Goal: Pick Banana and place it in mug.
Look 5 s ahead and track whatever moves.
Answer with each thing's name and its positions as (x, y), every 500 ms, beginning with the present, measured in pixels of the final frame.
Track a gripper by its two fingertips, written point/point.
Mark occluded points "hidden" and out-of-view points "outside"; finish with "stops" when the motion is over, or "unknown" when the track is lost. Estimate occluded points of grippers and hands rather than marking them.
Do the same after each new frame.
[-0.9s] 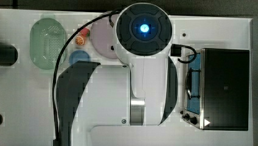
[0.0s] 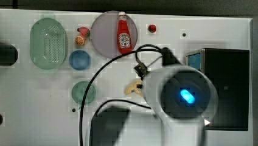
yellow peeled banana: (135, 88) hidden hidden (135, 88) hidden hidden (120, 78) (90, 89) (75, 95) (88, 95) hidden
gripper: (160, 95)/(143, 74) (144, 97)/(130, 83) (141, 91)/(127, 81) (141, 93)/(131, 86) (140, 89)/(134, 85) (143, 87)/(135, 82) (132, 84)/(122, 78) (87, 100)/(79, 94) (73, 101)/(66, 96) (91, 105)/(83, 97) (85, 100)/(72, 86)

